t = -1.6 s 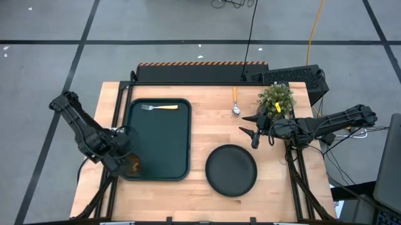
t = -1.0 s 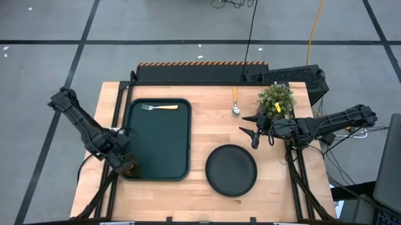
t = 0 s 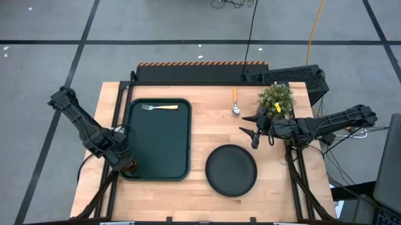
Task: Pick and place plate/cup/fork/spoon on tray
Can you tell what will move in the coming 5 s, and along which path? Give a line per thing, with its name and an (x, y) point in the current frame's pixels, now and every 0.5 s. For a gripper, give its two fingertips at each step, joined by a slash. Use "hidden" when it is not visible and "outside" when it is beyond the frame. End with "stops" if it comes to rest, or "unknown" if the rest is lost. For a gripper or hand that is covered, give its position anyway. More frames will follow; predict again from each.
robot's left gripper: (119, 158)/(121, 159) (117, 156)/(124, 160) (117, 157)/(123, 161) (122, 148)/(129, 151) (143, 104)/(149, 111) (152, 107)/(160, 114) (159, 119)/(166, 126) (162, 115)/(168, 122) (164, 106)/(171, 113) stops
robot's right gripper: (239, 127)/(242, 118) (239, 127)/(242, 118) (239, 127)/(242, 118) (239, 127)/(242, 118) (226, 136)/(228, 127) (220, 132)/(222, 122) (232, 141)/(234, 133) (236, 146)/(238, 138) (237, 148)/(239, 140) (240, 149)/(242, 142) (242, 151)/(242, 150)

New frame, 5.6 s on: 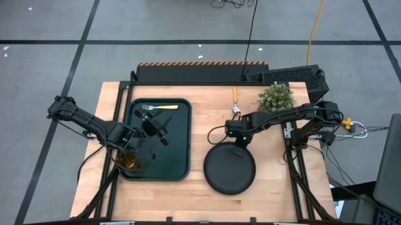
round black plate: (229, 168) (214, 153) (198, 144) (183, 139) (174, 135) (167, 132) (164, 130) (164, 133) (163, 134) (161, 135) (159, 137)
robot's left gripper: (165, 109)/(172, 116) (166, 110)/(172, 117) (167, 112)/(173, 120) (168, 117)/(173, 125) (168, 118)/(173, 126) (169, 120)/(174, 128) (169, 123)/(174, 131) (169, 123)/(174, 131) (169, 126)/(173, 134) stops
robot's right gripper: (238, 146)/(238, 146) (227, 130)/(227, 130) (208, 125)/(208, 125) (196, 120)/(196, 120) (190, 119)/(190, 119) (181, 120)/(181, 120) (181, 122)/(181, 122) (182, 123)/(182, 123) (183, 125)/(183, 125) (180, 126)/(182, 125) (174, 127)/(177, 126)

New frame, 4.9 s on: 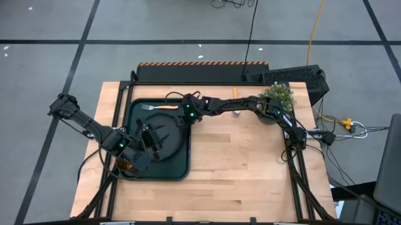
amber plastic cup: (128, 163) (128, 163) (128, 163) (128, 163) (128, 163) (128, 163) (128, 163) (132, 159) hidden (140, 134) (146, 129)
round black plate: (159, 137) (156, 139) (156, 139) (156, 139) (156, 139) (156, 139) (156, 139) (164, 138) (172, 132) (176, 131) (181, 132)
dark green tray: (157, 139) (157, 139) (157, 139) (157, 139) (157, 139) (157, 139) (157, 139) (164, 137) (173, 132) (178, 131) (183, 134)
fork with orange handle: (160, 108) (160, 108) (160, 108) (160, 108) (160, 108) (160, 108) (160, 107) (168, 106) (187, 102) (198, 104) (209, 110)
robot's right gripper: (175, 126)/(178, 126) (176, 127)/(180, 126) (189, 113)/(189, 107) (198, 132)/(194, 128) (190, 128)/(186, 125) (192, 129)/(188, 125) (191, 129)/(187, 126) (199, 130)/(196, 126) (208, 133)/(206, 128) (210, 141)/(209, 135) (212, 150)/(212, 144)

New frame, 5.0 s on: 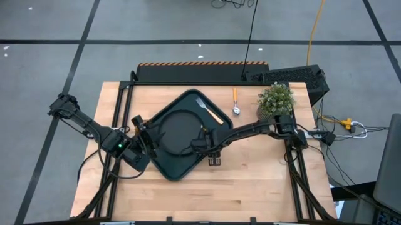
amber plastic cup: (146, 129) (155, 124) (165, 120) (172, 118) (173, 118) (174, 119) stops
round black plate: (182, 133) (190, 135) (196, 140) (199, 142) (200, 143) stops
dark green tray: (184, 134) (193, 137) (200, 141) (202, 144) (203, 144) (203, 146) stops
fork with orange handle: (209, 111) (223, 121) (232, 133) (236, 142) (237, 144) (238, 145) (238, 146) stops
robot's left gripper: (162, 124)/(166, 132) (162, 124)/(166, 132) (162, 123)/(167, 131) (162, 123)/(167, 132) (162, 127)/(166, 135) (160, 134)/(164, 142) stops
robot's right gripper: (213, 151)/(212, 145) (214, 163)/(215, 157) (212, 174)/(214, 169) (209, 179)/(212, 174) (211, 179)/(213, 173) (212, 183)/(214, 177) (212, 183)/(214, 177) (212, 182)/(213, 176) (213, 184)/(213, 177) stops

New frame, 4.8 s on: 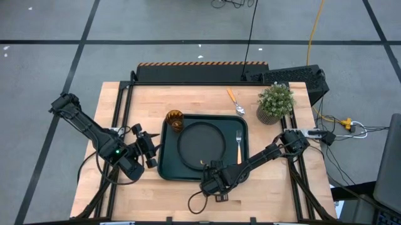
robot's right gripper: (215, 183)/(214, 179) (216, 183)/(215, 179) (216, 183)/(215, 179) (216, 182)/(215, 178) (215, 185)/(215, 181) (216, 183)/(216, 179) (205, 175)/(205, 171) (203, 175)/(202, 171) (205, 174)/(205, 170) (204, 174)/(204, 170) (203, 174)/(203, 174)

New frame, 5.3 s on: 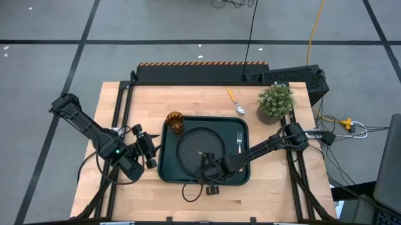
robot's left gripper: (160, 136)/(164, 144) (160, 136)/(164, 144) (160, 136)/(164, 144) (160, 136)/(164, 144) (160, 136)/(164, 144) (160, 136)/(164, 144) (160, 136)/(164, 145) (160, 134)/(164, 142) (161, 135)/(163, 144) (154, 123)/(157, 132) (150, 118)/(153, 128)
robot's right gripper: (202, 176)/(201, 175) (200, 179)/(200, 179) (200, 181)/(200, 181) (200, 182)/(200, 182) (200, 180)/(200, 180) (199, 182)/(199, 179) (205, 166)/(205, 161) (222, 112)/(224, 109) (227, 99)/(230, 97) (231, 99)/(234, 96) (233, 102)/(236, 100)

